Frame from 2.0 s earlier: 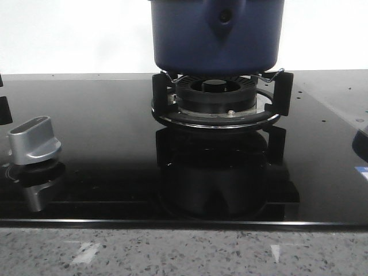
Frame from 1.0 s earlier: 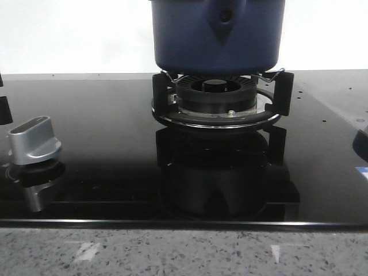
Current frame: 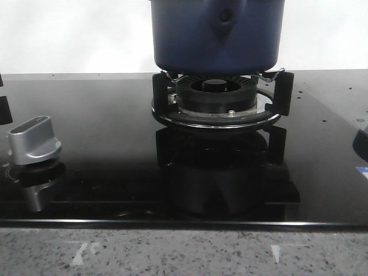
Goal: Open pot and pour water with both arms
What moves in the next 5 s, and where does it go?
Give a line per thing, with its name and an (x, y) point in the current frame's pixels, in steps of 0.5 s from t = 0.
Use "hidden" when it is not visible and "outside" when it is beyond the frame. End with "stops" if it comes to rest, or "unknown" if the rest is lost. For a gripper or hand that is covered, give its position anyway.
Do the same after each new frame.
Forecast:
blue bowl: hidden hidden (366, 59) (350, 2) hidden hidden hidden hidden hidden hidden hidden

